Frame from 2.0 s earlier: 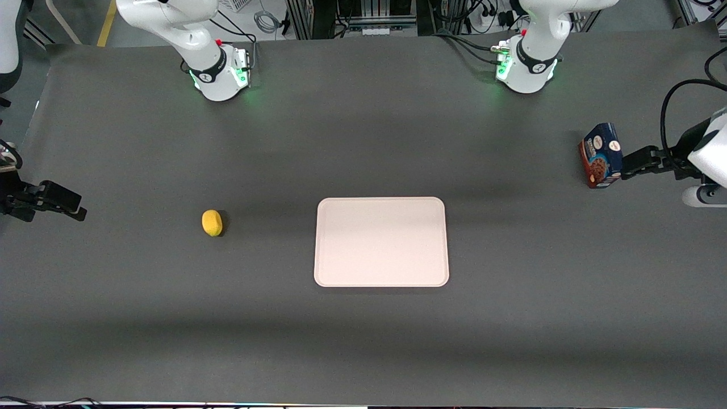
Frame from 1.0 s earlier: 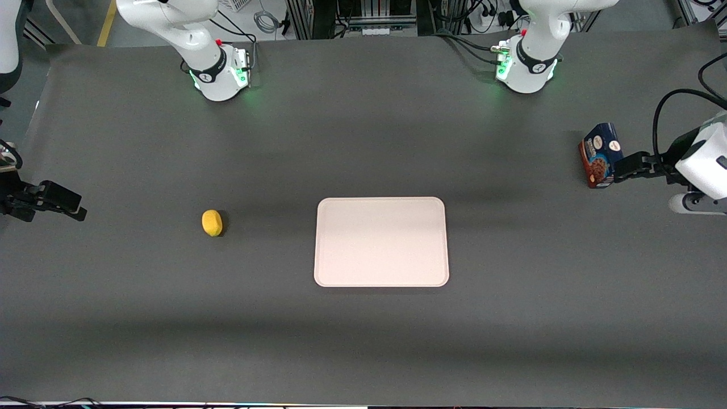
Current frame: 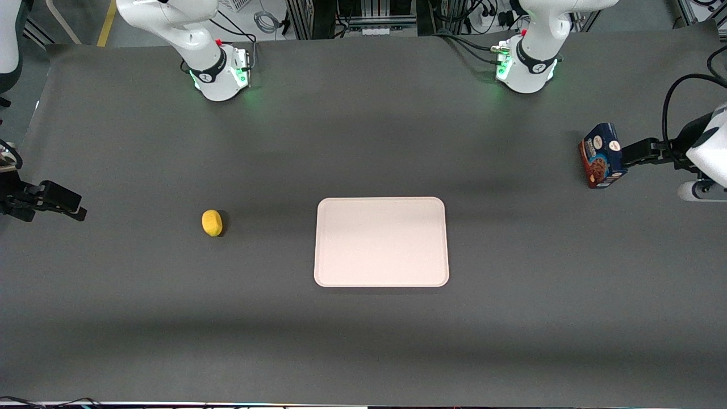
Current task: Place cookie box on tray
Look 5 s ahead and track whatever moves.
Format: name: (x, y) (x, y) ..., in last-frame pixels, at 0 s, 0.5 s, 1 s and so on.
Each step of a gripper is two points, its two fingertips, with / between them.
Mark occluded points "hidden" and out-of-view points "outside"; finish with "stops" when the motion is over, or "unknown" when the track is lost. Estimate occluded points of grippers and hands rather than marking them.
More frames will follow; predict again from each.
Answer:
right gripper: (621, 162)/(622, 149) (625, 162)/(627, 149) outside (704, 136)/(711, 124) (663, 149)/(668, 137) (630, 153)/(634, 143) (610, 152)/(615, 142) (603, 152)/(608, 142) (599, 150)/(604, 140) stops

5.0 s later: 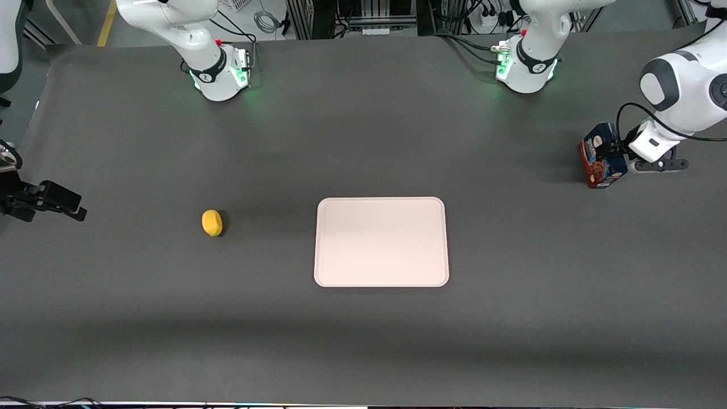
blue cookie box: (603, 156) (603, 156) (603, 156) (609, 155) (656, 145) (692, 134) (623, 135) (500, 140) (441, 155) (420, 186) (423, 210)
right gripper: (594, 153)/(602, 144) (593, 153)/(601, 144) (594, 153)/(601, 145) (604, 151)/(611, 143) (655, 140)/(662, 131) (695, 128)/(704, 118) (620, 127)/(631, 117) (490, 132)/(506, 127) (431, 151)/(448, 149) (411, 184)/(429, 184) (413, 210)/(432, 209)

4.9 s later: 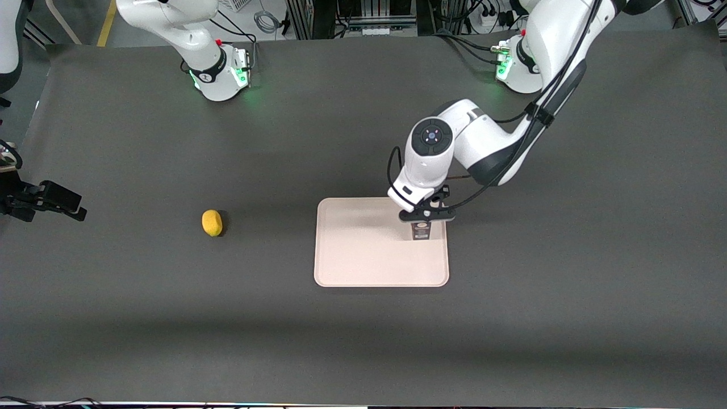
blue cookie box: (421, 206) (427, 226) stops
right gripper: (412, 206)/(431, 204) (418, 227)/(436, 226) (418, 229)/(436, 228) (415, 232)/(441, 231) (411, 218)/(438, 217) (520, 195)/(539, 181) (594, 183)/(610, 164) (605, 177)/(622, 158) (602, 173)/(619, 153) (595, 173)/(612, 155) (590, 173)/(607, 155)

